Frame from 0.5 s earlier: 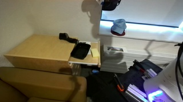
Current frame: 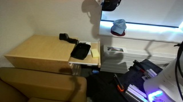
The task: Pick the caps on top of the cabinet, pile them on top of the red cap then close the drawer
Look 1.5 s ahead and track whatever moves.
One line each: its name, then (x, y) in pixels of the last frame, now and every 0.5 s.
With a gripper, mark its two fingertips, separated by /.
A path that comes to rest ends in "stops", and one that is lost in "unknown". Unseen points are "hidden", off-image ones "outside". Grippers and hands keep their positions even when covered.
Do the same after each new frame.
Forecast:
dark navy cap with yellow logo: (110, 3) (111, 3) (120, 8) (122, 7)
gripper: outside outside (118, 2)/(118, 2) (121, 2)/(121, 1)

